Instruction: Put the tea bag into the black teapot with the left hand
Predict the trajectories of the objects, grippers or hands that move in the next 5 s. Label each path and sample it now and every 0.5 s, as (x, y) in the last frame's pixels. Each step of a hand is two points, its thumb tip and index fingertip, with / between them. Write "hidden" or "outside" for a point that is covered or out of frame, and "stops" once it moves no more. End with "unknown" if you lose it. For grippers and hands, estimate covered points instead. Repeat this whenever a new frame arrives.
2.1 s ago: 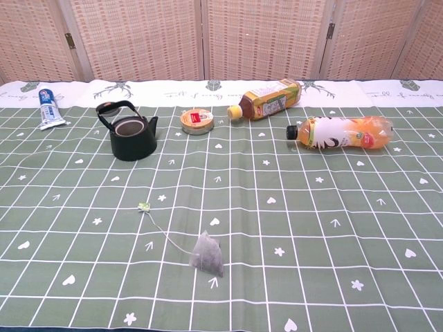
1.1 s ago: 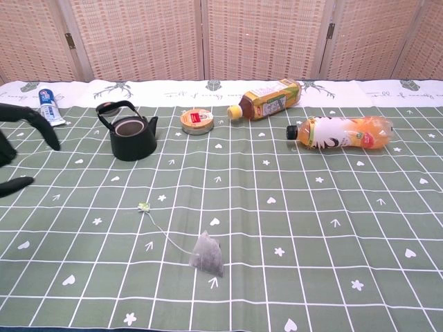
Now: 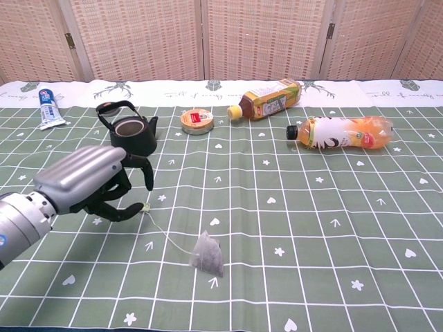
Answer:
pyramid tea bag: (207, 255) (207, 255) (207, 255) (207, 255) (207, 255) (206, 253) (184, 207) (163, 138) (164, 126) (147, 116) (147, 115)
left robot hand: (142, 205)/(150, 189) (144, 218)/(152, 203) (142, 215)/(145, 205) (145, 212)/(145, 205) (146, 208)/(145, 202) (145, 190)/(144, 184) (144, 128)/(143, 121) (140, 52)/(138, 45) (129, 40)/(128, 34) (117, 56)/(116, 50) (98, 37)/(98, 31)

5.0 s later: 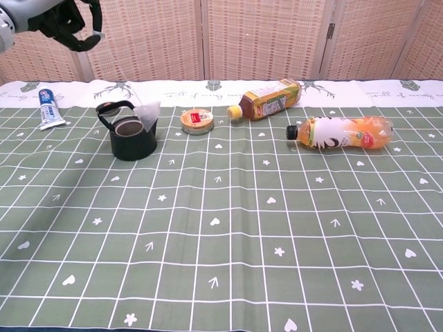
pyramid tea bag: (147, 115) (87, 111) (105, 100) (117, 109) (135, 125) (125, 120) (130, 127) (127, 125) (130, 128) stops
left robot hand: (98, 37)/(98, 31) (89, 32)/(87, 26) (95, 27)/(93, 21) (97, 27)/(96, 21) (97, 32)/(96, 26) (99, 45)/(98, 39) (101, 84)/(99, 78) (105, 172)/(105, 166) (103, 160)/(118, 135) (99, 163)/(116, 106) (102, 163)/(127, 111)

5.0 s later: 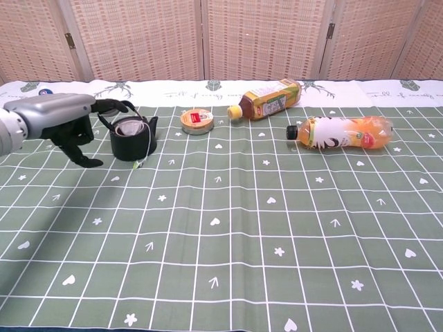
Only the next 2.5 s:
left robot hand: (102, 163)/(127, 111) (116, 157)/(141, 116) (113, 165)/(136, 127) (114, 173)/(134, 133) (114, 161)/(134, 118) (113, 138)/(136, 93)

